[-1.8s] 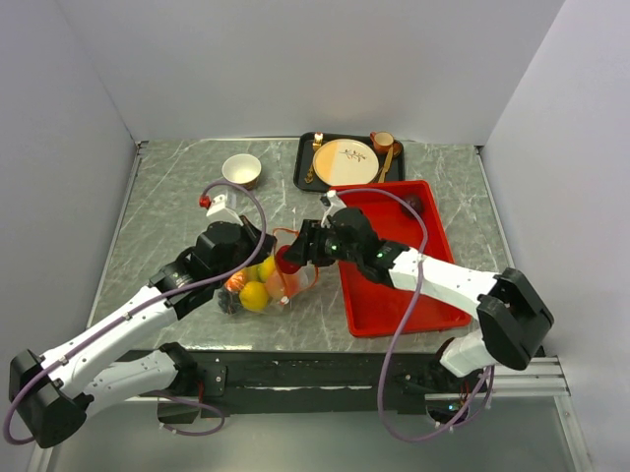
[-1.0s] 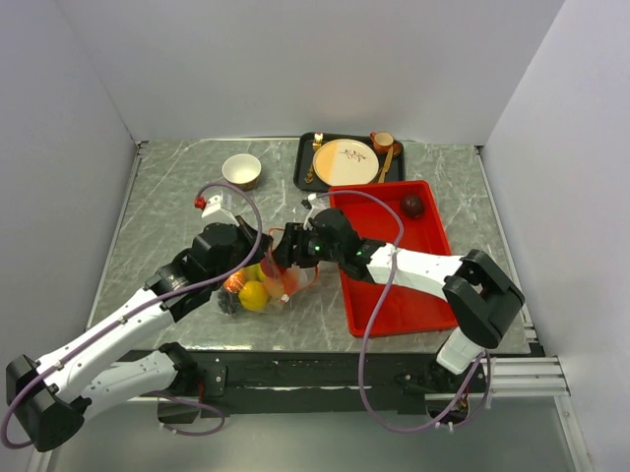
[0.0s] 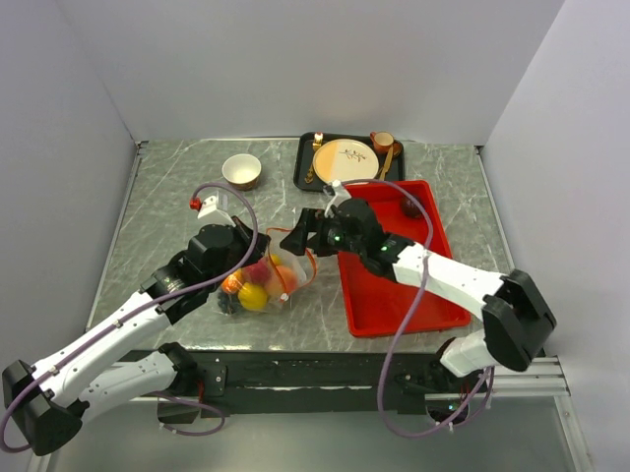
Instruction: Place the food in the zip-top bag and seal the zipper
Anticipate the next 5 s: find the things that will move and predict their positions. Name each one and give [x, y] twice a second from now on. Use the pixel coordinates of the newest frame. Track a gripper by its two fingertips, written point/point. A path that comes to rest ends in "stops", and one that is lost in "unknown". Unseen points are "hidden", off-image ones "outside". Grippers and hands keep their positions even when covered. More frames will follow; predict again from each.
dark purple plum: [412, 206] hidden hidden hidden [412, 206] [412, 206] [412, 206] [403, 209] [394, 218] [391, 223] [391, 223]
robot's right gripper: [282, 243]/[305, 243] [333, 221]/[359, 226] [362, 203]/[390, 213] [378, 198]/[408, 207] [389, 188]/[418, 198] [398, 189]/[426, 200] [402, 194]/[426, 204] [396, 196]/[415, 205] [379, 218]/[404, 230] [383, 207]/[411, 220] [382, 207]/[409, 221]

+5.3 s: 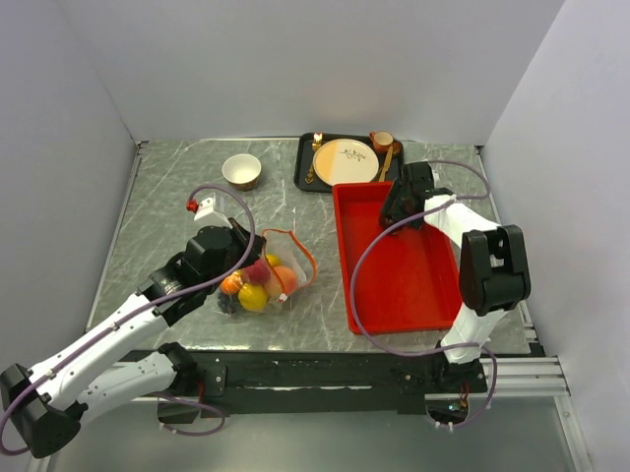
dark purple plum: [392, 222] [391, 222] [391, 222] [392, 220] [391, 220] [391, 219] [390, 219] [389, 219] [382, 222] [371, 228] [345, 238]
robot's right gripper: [385, 214]/[405, 224] [383, 231]/[397, 237] [386, 221]/[412, 232] [384, 221]/[402, 227] [381, 230]/[394, 234] [385, 211]/[413, 222] [379, 210]/[405, 219] [379, 214]/[399, 221] [376, 219]/[395, 227] [365, 222]/[382, 229] [336, 236]/[353, 240]

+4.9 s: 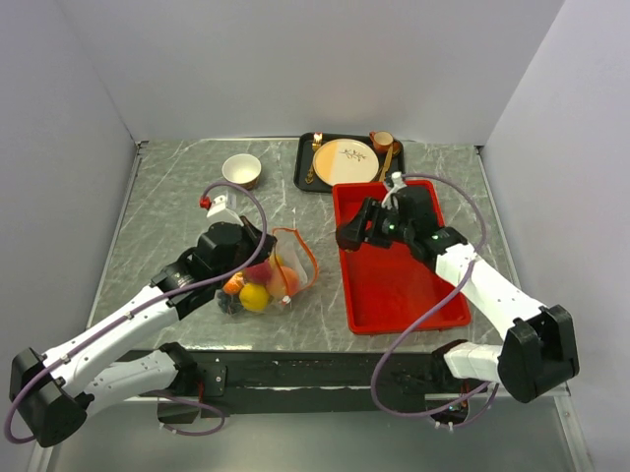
clear zip-top bag with orange zipper: [268, 272] [268, 272] [268, 272] [266, 273] [265, 273] [265, 273] [269, 271] [274, 268] [265, 269] [246, 274] [242, 272]
red apple: [258, 270] [257, 270] [257, 270] [256, 271] [256, 272] [255, 272] [259, 269] [266, 265] [254, 268] [231, 277] [233, 280]
dark purple plum: [348, 237] [319, 250] [289, 257] [283, 260] [282, 261] [282, 261] [286, 255] [290, 246] [285, 251] [273, 264] [278, 263]
yellow lemon: [253, 296] [253, 296] [253, 296] [253, 296] [253, 296] [253, 296] [258, 296] [265, 295] [256, 297] [234, 301] [241, 301]
orange-pink peach: [283, 281] [283, 281] [283, 281] [283, 282] [282, 282] [282, 282] [284, 279] [287, 275] [277, 276] [257, 283] [261, 281]
green and orange mango: [234, 275] [234, 275] [234, 275] [234, 275] [234, 275] [233, 275] [238, 275] [245, 274] [235, 276] [212, 280] [217, 281]
dark grape bunch: [228, 301] [228, 301] [228, 301] [228, 301] [228, 301] [228, 301] [234, 301] [242, 302] [234, 305] [212, 308] [221, 311]
yellow banana: [259, 261] [259, 261] [259, 261] [259, 261] [259, 261] [259, 261] hidden hidden hidden hidden [237, 263]
robot's left gripper: [274, 238]/[274, 238] [272, 239]/[272, 239] [273, 239]/[273, 239] [269, 240]/[269, 240] [268, 240]/[268, 240] [263, 240]/[263, 240] [263, 241]/[263, 241] [275, 244]/[275, 244] [265, 225]/[265, 225] [222, 227]/[222, 227] [229, 234]/[229, 234]
robot's right gripper: [340, 233]/[357, 237] [310, 248]/[328, 250] [279, 257]/[298, 257] [271, 259]/[292, 258] [286, 243]/[317, 241] [312, 269]/[331, 268] [313, 274]/[320, 274] [307, 259]/[307, 259] [294, 236]/[295, 236] [282, 229]/[302, 228] [287, 252]/[306, 250]

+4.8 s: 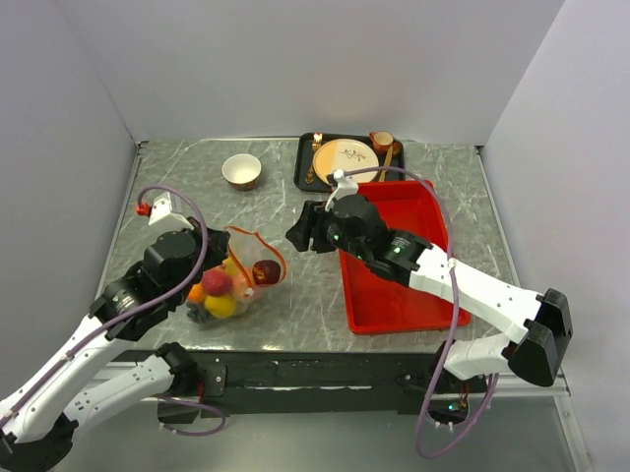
clear zip-top bag with orange zipper: [234, 277] [241, 273] [240, 274] [239, 274] [240, 265] [243, 253] [236, 260] [232, 267] [256, 277] stops
red apple: [217, 282] [232, 281] [230, 283] [227, 283] [228, 278] [230, 271] [223, 278] [217, 284] [243, 278] [249, 276] [249, 276]
dark purple plum: [266, 272] [277, 264] [275, 266] [273, 269] [259, 266] [241, 262] [236, 261] [233, 261] [283, 269] [297, 272] [298, 272]
yellow lemon: [220, 304] [239, 302] [236, 304] [232, 305] [245, 293] [263, 278] [249, 287] [235, 296] [243, 303] stops
orange-pink peach: [244, 287] [260, 283] [258, 285] [255, 286] [256, 271] [259, 250] [255, 260] [253, 271] [271, 285] [273, 288] [274, 289]
green and orange mango: [198, 283] [215, 282] [213, 282] [210, 283] [216, 275] [227, 264] [216, 272] [206, 278] [221, 275] stops
dark grape bunch: [199, 311] [219, 311] [215, 312] [212, 312] [228, 303] [252, 291] [236, 299] [219, 307] stops
yellow banana: [222, 265] [236, 263] [235, 264] [233, 265] [236, 255] [241, 241] [230, 248] [221, 255] [247, 258] stops
robot's left gripper: [227, 232]/[227, 232] [229, 235]/[229, 235] [231, 235]/[231, 235] [231, 235]/[231, 235] [231, 233]/[231, 233] [208, 236]/[208, 235] [182, 243]/[183, 242] [195, 239]/[195, 239] [202, 233]/[203, 233] [237, 232]/[245, 230] [287, 258]/[297, 258]
robot's right gripper: [287, 234]/[308, 232] [291, 262]/[307, 261] [290, 265]/[301, 265] [286, 272]/[292, 272] [275, 251]/[276, 250] [261, 230]/[262, 230] [267, 233]/[268, 233] [251, 237]/[268, 237] [272, 255]/[290, 255] [305, 254]/[326, 255] [349, 239]/[372, 246]

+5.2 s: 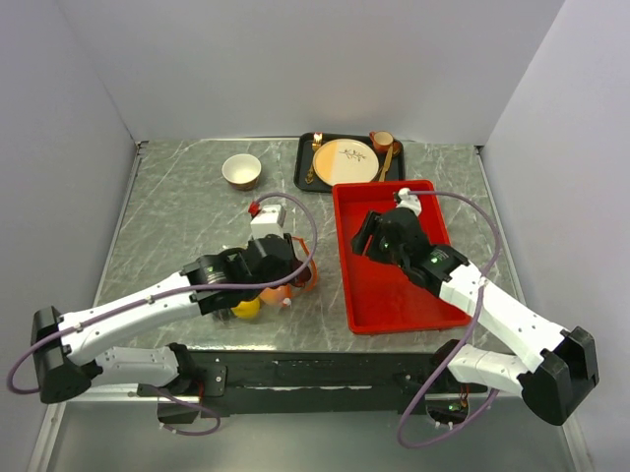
clear zip-top bag with orange zipper: [261, 278] [261, 278] [261, 278] [262, 279] [264, 279] [265, 281] [268, 254] [217, 260] [221, 278] [245, 287] [253, 256]
red apple: [249, 276] hidden hidden hidden hidden hidden [268, 254] [215, 262] [219, 291] [241, 295] [251, 268]
dark purple plum: [298, 272] [298, 272] hidden hidden hidden [296, 275] [272, 234] [203, 251] hidden [269, 271] [260, 240]
yellow lemon: [245, 305] [246, 306] [246, 307] [247, 308] [248, 307] [247, 309] [282, 289] [222, 298] [235, 316] [248, 322] [247, 293]
orange-pink peach: [275, 290] [276, 291] [277, 294] [277, 298] [278, 295] [277, 297] [279, 268] [225, 269] [237, 285] [263, 295] [257, 268]
green and orange mango: [224, 275] [224, 275] [226, 275] [229, 275] hidden hidden [259, 259] [204, 264] [208, 295] [224, 302] hidden
dark grape bunch: [220, 307] [220, 307] [221, 308] [222, 309] [225, 308] [225, 310] hidden [200, 312] [222, 330] [228, 336] hidden
yellow banana: [251, 260] [251, 260] [251, 260] [251, 260] hidden hidden hidden [195, 247] [213, 260] hidden [272, 236]
robot's left gripper: [287, 263]/[298, 263] [279, 258]/[301, 258] [279, 260]/[300, 259] [286, 263]/[293, 263] [274, 256]/[274, 256] [257, 256]/[257, 256] [242, 252]/[242, 251] [200, 255]/[202, 254] [203, 258]/[203, 258] [256, 257]/[257, 257] [260, 229]/[260, 229]
robot's right gripper: [352, 241]/[374, 247] [348, 245]/[370, 250] [344, 247]/[365, 252] [343, 252]/[364, 257] [323, 257]/[341, 262] [315, 275]/[317, 276] [284, 237]/[284, 237] [223, 229]/[223, 229] [237, 246]/[237, 246] [281, 264]/[281, 264] [281, 253]/[281, 253]

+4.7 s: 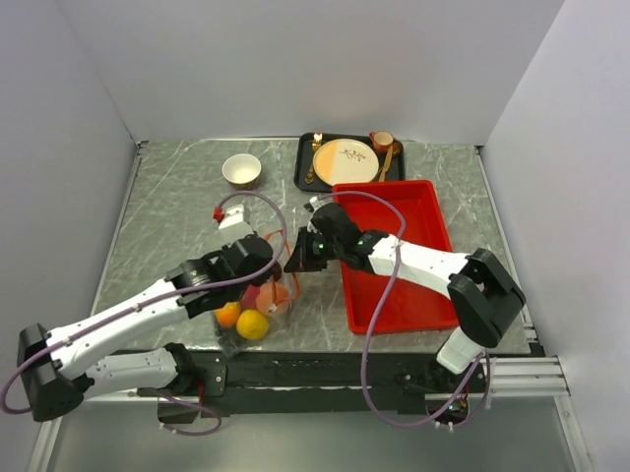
clear zip-top bag with orange zipper: [254, 290] [252, 237] [231, 221] [222, 239] [252, 255] [261, 253] [265, 251] stops
red apple: [249, 296] [252, 252] [236, 233] [219, 251] [257, 262] [263, 262] hidden hidden hidden hidden hidden
dark purple plum: [269, 271] [255, 223] [227, 206] [222, 222] [252, 243] hidden hidden [270, 239] stops
yellow lemon: [252, 324] [245, 276] [230, 257] [208, 269] [237, 279] [248, 280] [252, 279] [253, 279] [252, 273] stops
orange-pink peach: [273, 298] [249, 252] [222, 237] [226, 254] [266, 273] [275, 269] [277, 267] stops
green and orange mango: [229, 305] hidden hidden [209, 237] [230, 252] [237, 254] [241, 250] [241, 245] stops
dark grape bunch: [230, 338] hidden hidden [194, 272] [216, 275] [226, 278] [229, 278] hidden hidden hidden hidden
yellow banana: hidden [272, 236] [254, 220] [232, 226] [259, 239] hidden hidden [262, 231] stops
robot's left gripper: [269, 257]/[270, 257] [237, 209]/[237, 209] [202, 201]/[202, 201] [224, 214]/[225, 214] [280, 242]/[281, 242] [291, 250]/[292, 249] [276, 249]/[297, 247] [257, 285]/[273, 274] [270, 289]/[278, 273] [272, 283]/[275, 271] [276, 278]/[276, 276]
robot's right gripper: [285, 269]/[285, 269] [272, 231]/[272, 231] [229, 206]/[229, 206] [254, 230]/[254, 230] [286, 248]/[286, 248] [294, 242]/[294, 242] [299, 238]/[299, 238] stops

